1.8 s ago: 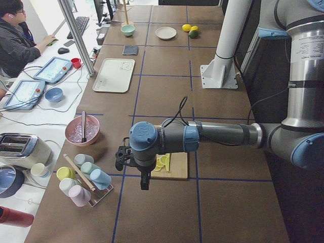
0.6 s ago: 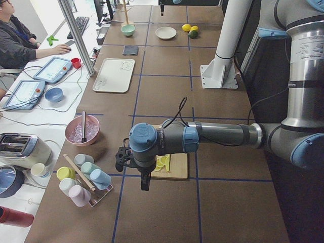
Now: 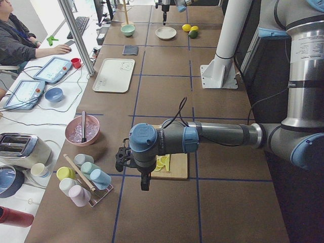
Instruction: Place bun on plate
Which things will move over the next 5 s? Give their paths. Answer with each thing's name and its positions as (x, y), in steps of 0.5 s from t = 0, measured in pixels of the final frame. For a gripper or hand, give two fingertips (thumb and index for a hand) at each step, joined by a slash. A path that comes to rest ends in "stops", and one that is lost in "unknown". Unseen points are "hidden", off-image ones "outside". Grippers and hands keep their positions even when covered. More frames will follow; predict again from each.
round cream plate: (166, 33) (166, 33) (166, 33) (167, 33) (163, 35) (158, 52) (153, 69) (158, 71) (161, 73) stops
left gripper: (145, 190)/(145, 187) (146, 191)/(147, 188) (147, 192)/(147, 189) (147, 192)/(148, 189) (147, 191)/(147, 188) (147, 190)/(147, 186) (147, 188)/(147, 185) (147, 188)/(148, 184) (147, 187)/(148, 184) (146, 186)/(147, 183) (144, 184)/(146, 180)
right gripper: (165, 25)/(165, 23) (166, 27)/(166, 25) (167, 28)/(167, 27) (167, 28)/(167, 27) (162, 29)/(163, 28) (158, 46)/(159, 44) (155, 62)/(155, 60) (160, 64)/(160, 62) (163, 65)/(163, 64) (161, 61)/(161, 60) (151, 48)/(152, 46)
hand on the right: (36, 41)/(40, 45) (51, 26)/(55, 28) (65, 18)/(70, 17) (74, 20)/(82, 19) (76, 20)/(83, 19) stops

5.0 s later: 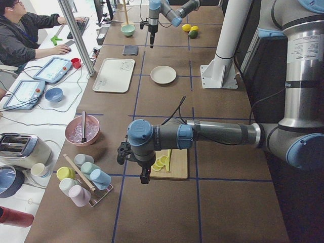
small white bun: hidden hidden hidden hidden hidden (164, 129) (164, 128) (164, 127) (164, 122) (164, 102) (164, 83)
left gripper: (144, 184)/(146, 180) (141, 174)/(143, 171) (138, 165)/(140, 161) (134, 156)/(137, 152) (147, 142)/(149, 139) (157, 132)/(159, 129) (158, 131)/(160, 128) (159, 129)/(161, 126) (160, 123)/(162, 121) (161, 104)/(162, 101) (162, 84)/(162, 82)

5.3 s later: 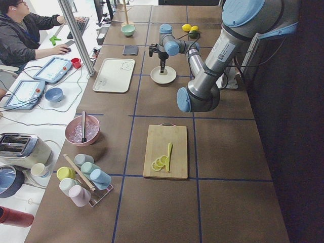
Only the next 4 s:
left gripper: (162, 73)/(163, 71) (163, 73)/(164, 71) (165, 73)/(166, 71) (162, 75)/(163, 72) (156, 80)/(157, 77) (146, 94)/(148, 91) (126, 135)/(131, 133) (132, 156)/(136, 153) (138, 170)/(142, 168)

